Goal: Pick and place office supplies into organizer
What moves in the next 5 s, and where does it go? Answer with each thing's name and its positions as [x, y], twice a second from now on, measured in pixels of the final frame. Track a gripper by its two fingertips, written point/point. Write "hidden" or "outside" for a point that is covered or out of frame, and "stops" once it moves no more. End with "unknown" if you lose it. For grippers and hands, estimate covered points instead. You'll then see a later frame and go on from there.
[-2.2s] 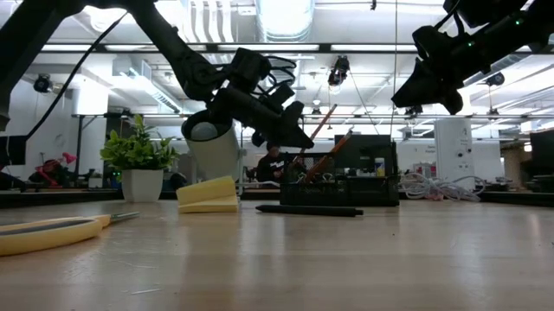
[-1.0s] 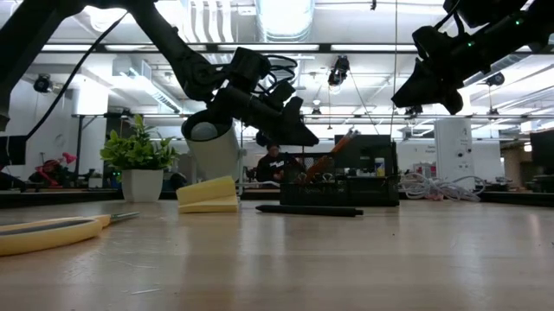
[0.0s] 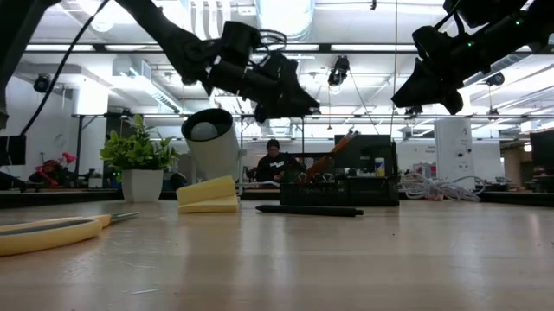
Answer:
robot's left gripper: [310, 109]/[316, 103] [306, 71]/[311, 62] [293, 53]/[296, 38] [289, 47]/[296, 23] [275, 10]/outside [151, 29]/[191, 14] [51, 125]/[108, 114] [8, 203]/[68, 195] outside/[45, 208] outside/[31, 245] outside/[34, 269]

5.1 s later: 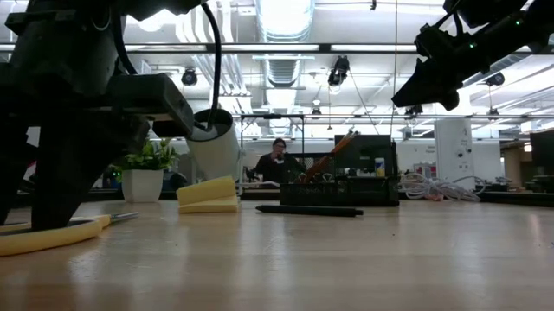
yellow-handled scissors: [62, 232] [64, 232] [67, 221] [98, 163] [207, 89] [245, 71] [262, 64] [271, 53] [279, 41] [281, 34] [282, 28]
robot's left gripper: outside/[35, 269] outside/[4, 272] outside/[14, 234] [85, 165]/[98, 160] [217, 81]/[225, 74] [251, 68]/[257, 60] [262, 67]/[268, 60] [279, 40]/[283, 30] [281, 37]/[286, 27] [282, 26]/[287, 16] [286, 20]/[290, 10]
robot's right gripper: [392, 103]/[393, 105] [392, 103]/[393, 105] [392, 103]/[393, 105] [392, 103]/[393, 105] [389, 88]/[389, 91] [373, 26]/[372, 39] [361, 8]/[354, 34] [350, 4]/outside [328, 27]/[306, 12] [315, 46]/[293, 25] [300, 49]/[280, 27]

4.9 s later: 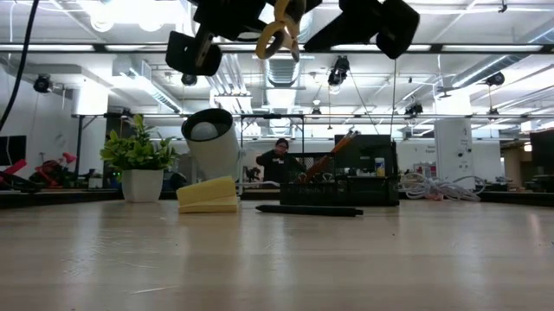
yellow-handled scissors: [281, 29] [284, 25] [287, 27] [291, 25] [296, 29] [302, 29] [299, 27] [296, 38] [306, 62] [304, 94] [301, 112]
robot's left gripper: [285, 20]/[290, 10] [287, 14]/[292, 3] [287, 13]/[291, 2] [288, 12]/[292, 2] [287, 30]/[297, 1] [277, 8]/outside outside outside outside outside outside
robot's right gripper: [304, 49]/[282, 27] [294, 53]/[277, 35] [289, 47]/[284, 43] [287, 47]/[286, 45] [294, 50]/[292, 49] [301, 42]/[300, 41] [294, 32]/[294, 32] [285, 39]/[286, 39] [299, 63]/[300, 64] [298, 96]/[298, 96] [294, 116]/[294, 116]

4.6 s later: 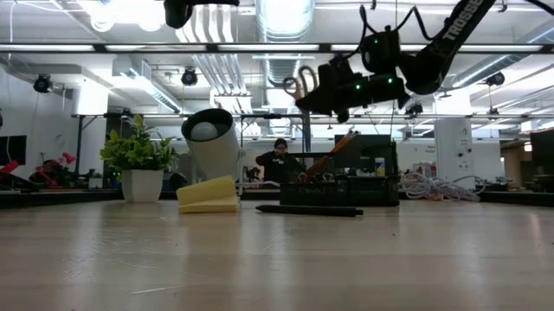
yellow-handled scissors: [303, 100] [300, 115] [303, 127] [304, 133] [304, 142] [302, 151] stops
robot's right gripper: [296, 103]/[297, 104] [294, 118]/[294, 119] [295, 132]/[296, 132] [297, 139]/[298, 139] [297, 140]/[298, 140] [297, 141]/[300, 142] [296, 135]/[301, 137] [311, 98]/[315, 101] [331, 52]/[335, 61] [351, 25]/[353, 38] [358, 35]/[360, 49]

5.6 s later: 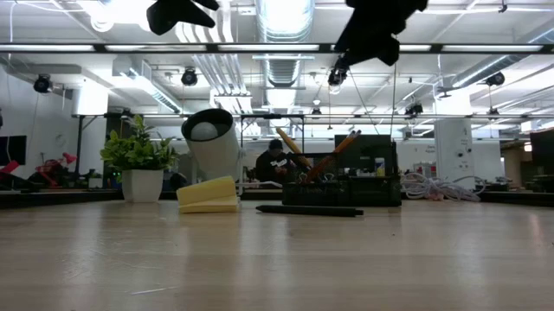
black pen: [309, 211] [309, 211] [309, 211] [309, 211] [310, 210] [317, 209] [313, 164] [299, 88] [302, 95] [311, 115] [309, 122]
robot's right gripper: [338, 52]/[341, 65] [298, 94]/[304, 106] [285, 158]/[291, 165] [293, 203]/[299, 206] [295, 213]/[300, 213] [300, 214]/[300, 214] [298, 171]/[298, 172] [291, 88]/[292, 88] [293, 87]/[293, 87] [311, 109]/[311, 109] [302, 117]/[303, 118]

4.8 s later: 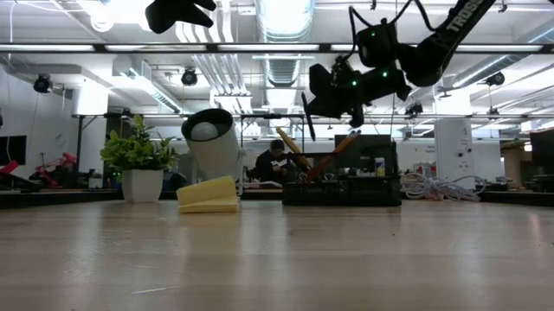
black pen: [308, 116] [310, 132] [310, 135] [311, 141] [316, 155] [319, 164] stops
robot's left gripper: [217, 18]/[220, 4] [218, 18]/[221, 3] [218, 18]/[221, 3] [218, 18]/[221, 3] [218, 18]/[221, 4] [217, 19]/[220, 4] [224, 23]/[227, 9] [243, 104]/[247, 95] [215, 142]/[214, 142] [201, 181]/[199, 186] [196, 205]/[195, 212]
robot's right gripper: [305, 110]/[305, 110] [305, 130]/[306, 130] [304, 132]/[304, 132] [303, 131]/[305, 132] [302, 129]/[305, 131] [304, 58]/[306, 64] [355, 13]/[355, 20] [367, 18]/[367, 24] [370, 28]/[370, 33] stops

